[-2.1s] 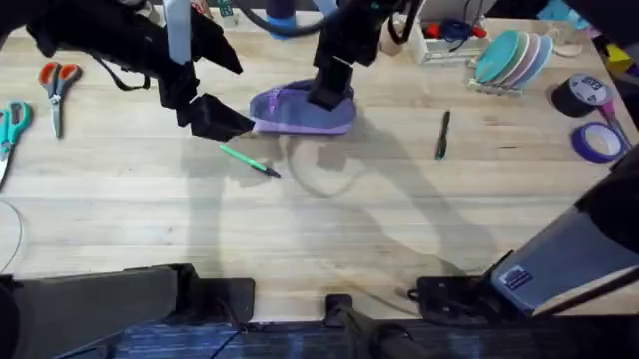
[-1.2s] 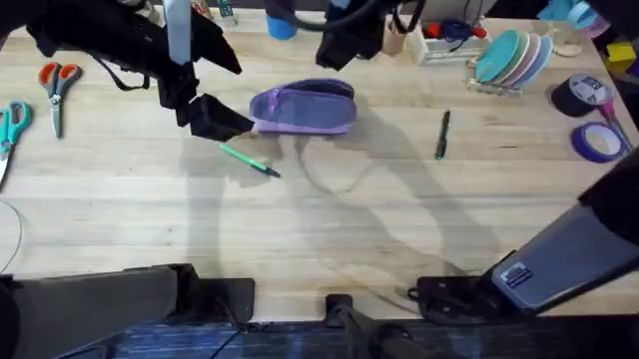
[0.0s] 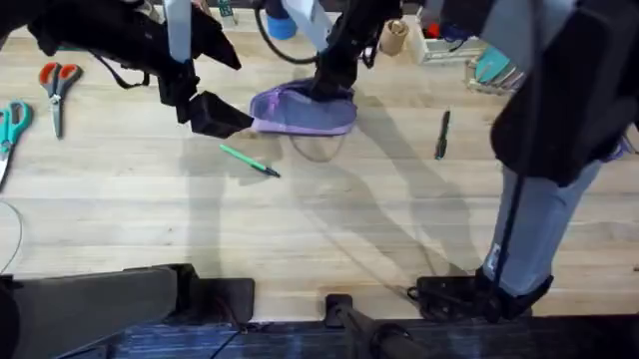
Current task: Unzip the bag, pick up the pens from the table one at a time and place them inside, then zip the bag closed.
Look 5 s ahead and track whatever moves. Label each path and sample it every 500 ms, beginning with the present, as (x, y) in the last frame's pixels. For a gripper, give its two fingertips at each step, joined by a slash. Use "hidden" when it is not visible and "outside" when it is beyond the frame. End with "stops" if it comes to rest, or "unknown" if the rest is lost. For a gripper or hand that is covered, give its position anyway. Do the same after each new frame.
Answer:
robot's right gripper: (313, 97)/(313, 97) (308, 107)/(308, 107) (306, 128)/(309, 94) (307, 124)/(312, 89) (325, 85)/(334, 35) (350, 88)/(365, 42) (407, 45)/(452, 15) (492, 42)/(549, 46) (489, 62)/(541, 80) (473, 81)/(519, 99) (445, 94)/(486, 111)

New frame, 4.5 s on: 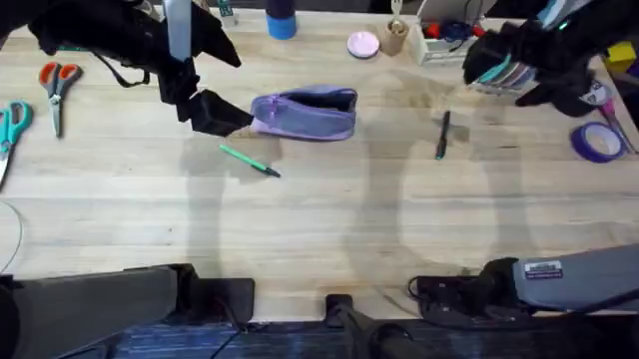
black pen: (442, 135) (442, 135) (442, 135) (444, 135) (448, 136) (450, 132) (452, 106) (404, 70) (354, 74) (329, 94) hidden
robot's left gripper: (242, 64)/(254, 113) (242, 64)/(254, 113) (242, 64)/(254, 113) (242, 64)/(254, 113) (242, 64)/(254, 113) (242, 64)/(254, 113) (242, 64)/(254, 113) (242, 64)/(254, 113) (242, 64)/(254, 113) (211, 59)/(230, 105) (212, 60)/(230, 106)
robot's right gripper: (473, 81)/(519, 99) (445, 94)/(486, 111) (434, 109)/(472, 124) (430, 114)/(468, 128) (456, 122)/(459, 123) (457, 123)/(457, 123) (470, 89)/(470, 89) (412, 16)/(412, 16) (328, 34)/(328, 34) (303, 74)/(303, 74) (294, 107)/(294, 107)

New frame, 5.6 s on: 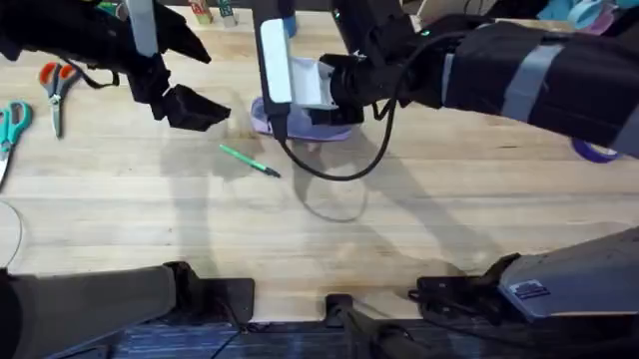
robot's left gripper: (212, 60)/(230, 106) (212, 60)/(230, 106) (212, 60)/(230, 106) (212, 60)/(230, 106) (215, 80)/(232, 122) (190, 78)/(234, 86) (182, 107)/(225, 75) (189, 126)/(231, 87) (196, 138)/(242, 105) (214, 160)/(250, 130) (216, 166)/(251, 136)
robot's right gripper: (310, 107)/(310, 106) (312, 110)/(312, 110) (315, 133)/(310, 86) (306, 121)/(309, 73) (302, 89)/(320, 32) (304, 89)/(323, 31) (302, 87)/(325, 32) (307, 76)/(337, 22) (313, 78)/(344, 25) stops

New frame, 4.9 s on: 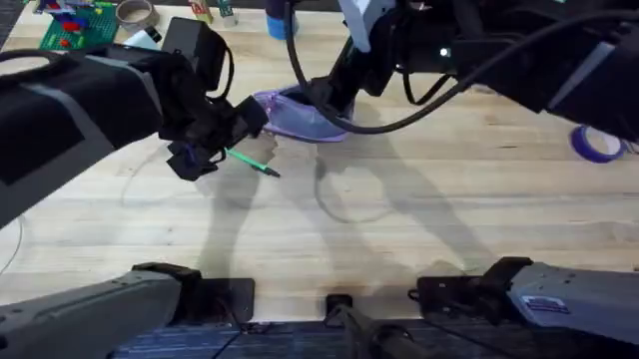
green pen with black tip: (250, 161) (250, 161) (250, 162) (245, 166) (247, 51) (286, 22) (329, 40) (319, 65) (310, 91) (306, 104) (305, 109)
robot's left gripper: (216, 164)/(251, 135) (216, 173)/(251, 146) (230, 161)/(239, 154) (236, 155)/(237, 155) outside outside (345, 29)/(345, 29) (355, 72)/(355, 72) (332, 92)/(332, 92) (313, 104)/(313, 104) (306, 84)/(316, 124)
robot's right gripper: (314, 78)/(345, 25) (314, 78)/(345, 25) (314, 78)/(345, 25) (314, 78)/(345, 24) (384, 83)/(434, 49) (415, 99)/(468, 72) (423, 103)/(476, 79) (423, 104)/(476, 79) (423, 99)/(476, 75) (423, 92)/(477, 69) (423, 92)/(477, 69)

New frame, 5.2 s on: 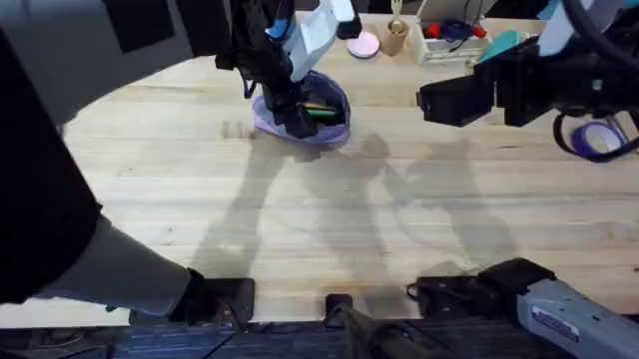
robot's left gripper: (306, 84)/(316, 123) (288, 59)/(306, 102) (229, 38)/(257, 75) (218, 48)/(244, 87) (203, 60)/(216, 110) (214, 75)/(222, 122) stops
robot's right gripper: (423, 92)/(476, 69) (423, 92)/(477, 68) (423, 92)/(477, 68) (416, 95)/(467, 74) (407, 73)/(460, 63) (368, 81)/(420, 68) (356, 74)/(409, 76) (292, 99)/(348, 109) (281, 99)/(336, 118) (262, 94)/(316, 111) (238, 92)/(291, 108)

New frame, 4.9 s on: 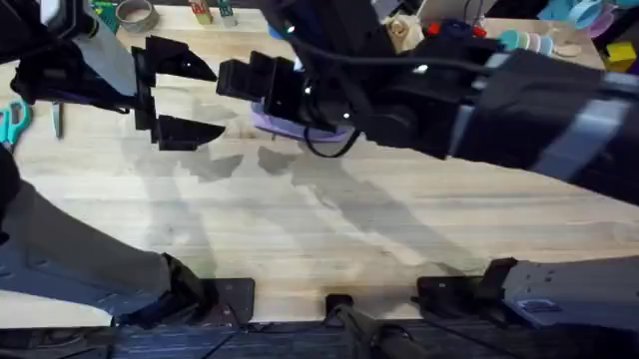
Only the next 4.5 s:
robot's right gripper: (240, 90)/(293, 107) (233, 100)/(282, 114) (239, 98)/(285, 112) (248, 88)/(284, 101) (267, 89)/(283, 96) (270, 90)/(277, 93) (270, 95)/(270, 95) (275, 92)/(275, 93) stops

